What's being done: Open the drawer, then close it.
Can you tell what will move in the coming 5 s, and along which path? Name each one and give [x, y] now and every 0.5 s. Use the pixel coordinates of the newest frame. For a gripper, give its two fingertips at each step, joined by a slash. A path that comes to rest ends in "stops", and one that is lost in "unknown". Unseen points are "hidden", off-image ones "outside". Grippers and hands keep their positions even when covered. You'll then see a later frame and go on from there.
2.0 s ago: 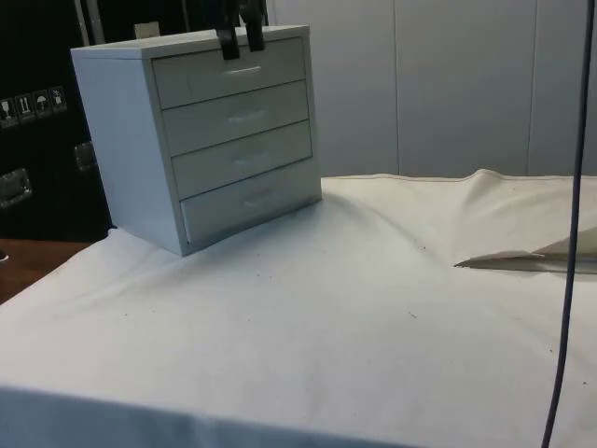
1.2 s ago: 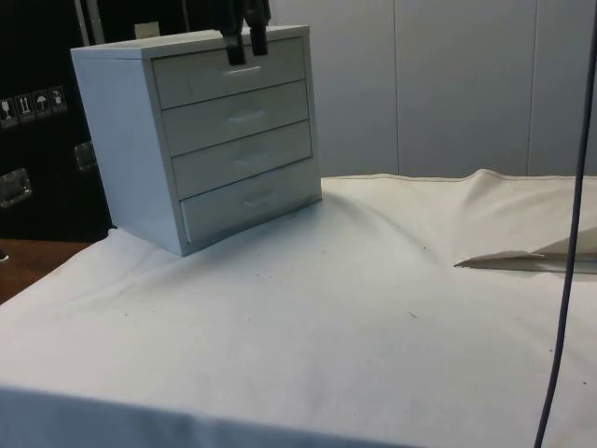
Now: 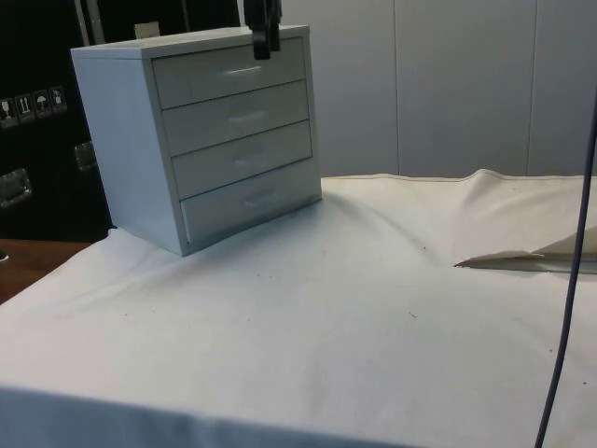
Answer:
black robot gripper: [262, 58]/[273, 49] [269, 55]/[275, 47] [274, 55]/[274, 47] [279, 56]/[273, 49] [284, 57]/[272, 50] [289, 57]/[271, 51] [293, 58]/[270, 52] [297, 58]/[270, 52] [295, 59]/[265, 52] [289, 60]/[258, 50] [282, 64]/[252, 47]

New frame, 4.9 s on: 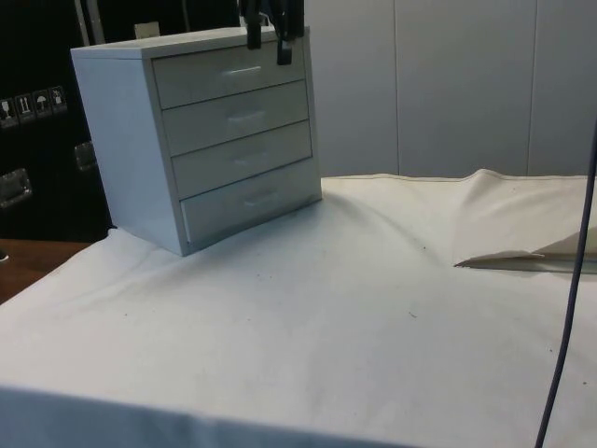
black robot gripper: [284, 63]/[254, 48] [277, 67]/[247, 46] [274, 77]/[245, 53] [271, 86]/[243, 60] [267, 94]/[239, 65] [262, 97]/[234, 66] [260, 101]/[233, 67] [264, 100]/[237, 66] [265, 100]/[239, 65] [254, 90]/[241, 71] [249, 83]/[246, 76]

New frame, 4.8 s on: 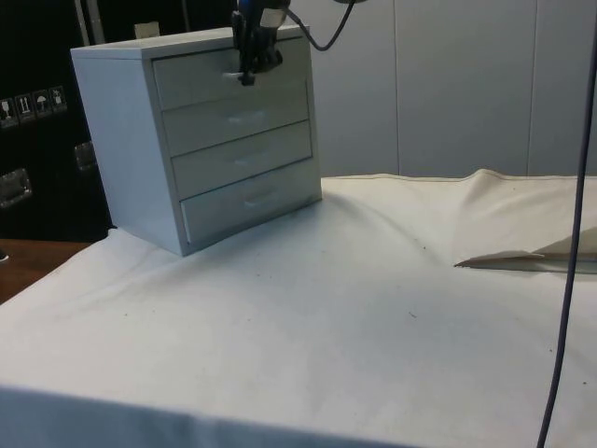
white drawer with handle: [233, 73] [236, 73] [238, 73] [241, 74] [243, 74] [247, 73] [253, 76] [259, 79] [263, 81] [264, 82] [264, 90]
black robot gripper: [246, 83]/[243, 76] [252, 83]/[249, 76] [259, 83]/[255, 76] [265, 83]/[261, 77] [268, 83]/[264, 77] [279, 82]/[276, 76] [291, 85]/[288, 79] [303, 90]/[299, 83] [311, 94]/[307, 87] [314, 97]/[310, 91] [318, 104]/[305, 84]

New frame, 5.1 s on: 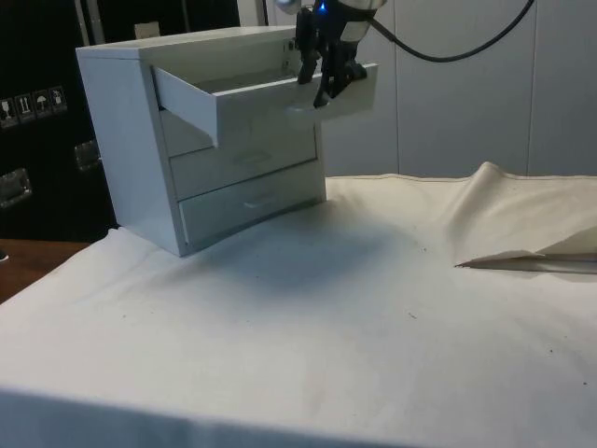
black robot gripper: [319, 105]/[303, 82] [328, 110]/[296, 64] [329, 122]/[297, 75] [335, 136]/[303, 89] [341, 149]/[309, 103] [343, 158]/[315, 119] [330, 148]/[320, 135] [316, 135]/[313, 130] [314, 121]/[310, 116] [311, 109]/[308, 104] [308, 102]/[304, 97]

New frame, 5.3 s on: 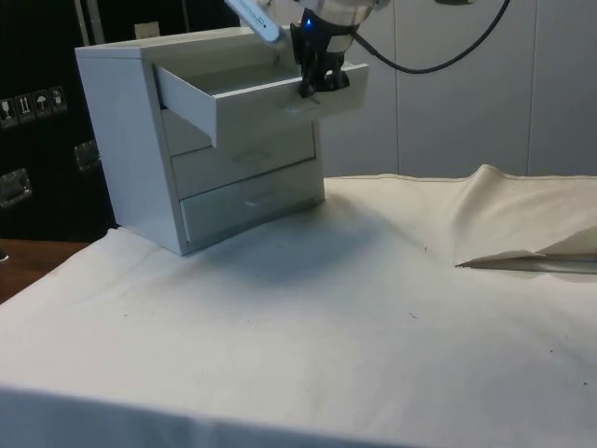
white drawer with handle: [260, 91] [257, 87] [251, 80] [246, 75] [241, 74] [238, 73] stops
black robot gripper: [306, 96]/[302, 91] [302, 86]/[298, 81] [288, 75]/[284, 70] [276, 64]/[273, 60] [266, 62]/[262, 58] [258, 63]/[254, 59] [251, 64]/[248, 61] [254, 64]/[250, 61] [257, 65]/[253, 61] [264, 67]/[259, 60] [268, 73]/[257, 51]

